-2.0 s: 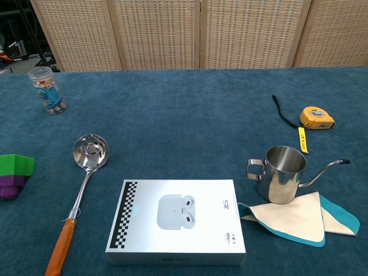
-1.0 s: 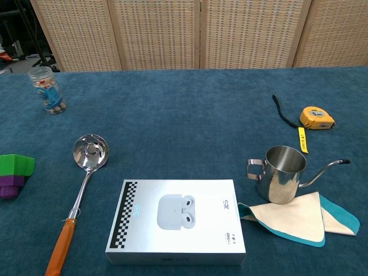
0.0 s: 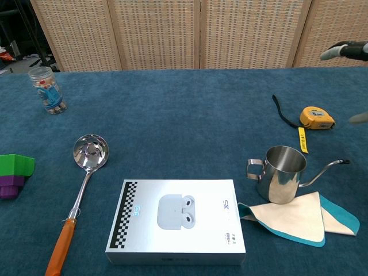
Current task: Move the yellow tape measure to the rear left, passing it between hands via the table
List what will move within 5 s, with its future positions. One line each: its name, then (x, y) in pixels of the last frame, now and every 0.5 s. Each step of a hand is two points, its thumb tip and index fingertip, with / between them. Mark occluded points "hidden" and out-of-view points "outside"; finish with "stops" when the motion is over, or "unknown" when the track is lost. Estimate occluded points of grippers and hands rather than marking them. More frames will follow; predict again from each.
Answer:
yellow tape measure: (317, 118) (317, 118) (317, 118) (317, 118) (320, 125) (322, 124) (320, 113) (294, 93) (245, 84) (190, 90) (154, 101)
right robot hand: (350, 121)/(321, 58) (330, 127)/(305, 84) (328, 129)/(308, 95) (324, 136)/(309, 108) (322, 135)/(317, 113) (324, 135)/(319, 112) (322, 124)/(316, 101) (297, 104)/(290, 80) (248, 95)/(241, 71) (192, 101)/(187, 77) (156, 111)/(151, 88)

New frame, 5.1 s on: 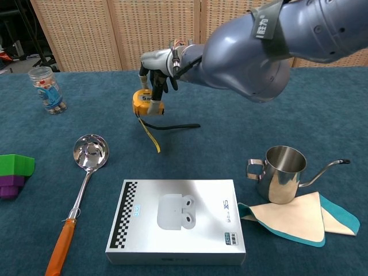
yellow tape measure: (148, 103) (143, 121) (144, 122) (144, 122) (144, 122) (144, 122) (144, 122) (144, 122) (144, 122) (143, 122) (130, 123)
left robot hand: outside outside outside outside outside outside (47, 108)/(71, 56) (99, 123)/(117, 80) (136, 134)/(151, 94) (145, 141)/(158, 114) (139, 130)/(144, 120)
right robot hand: (149, 113)/(145, 90) (144, 121)/(129, 86) (160, 112)/(144, 73) (250, 102)/(228, 48) outside outside outside outside outside outside outside

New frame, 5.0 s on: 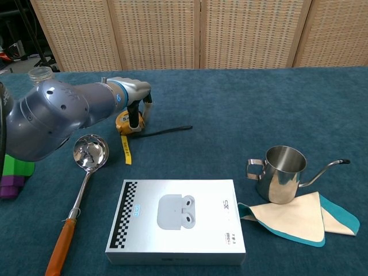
yellow tape measure: (130, 123) (128, 122) (126, 113) (111, 84) (87, 66) (68, 54) (62, 45) (49, 39) (47, 48) (65, 80) (60, 82)
left robot hand: (139, 130)/(144, 120) (138, 133)/(143, 121) (137, 121)/(141, 110) (121, 92)/(126, 82) (98, 75)/(102, 65) (79, 64)/(83, 53) (74, 55)/(78, 45) (62, 50)/(66, 40) (55, 52)/(59, 42) (54, 53)/(60, 42) (55, 53)/(63, 38)

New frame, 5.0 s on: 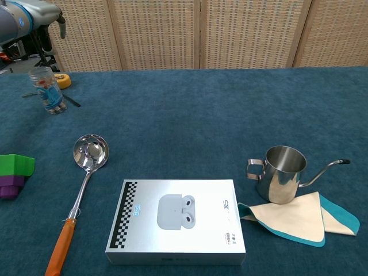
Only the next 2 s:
left robot hand: (55, 53)/(63, 38) (65, 56)/(74, 19) (70, 64)/(80, 9) outside outside

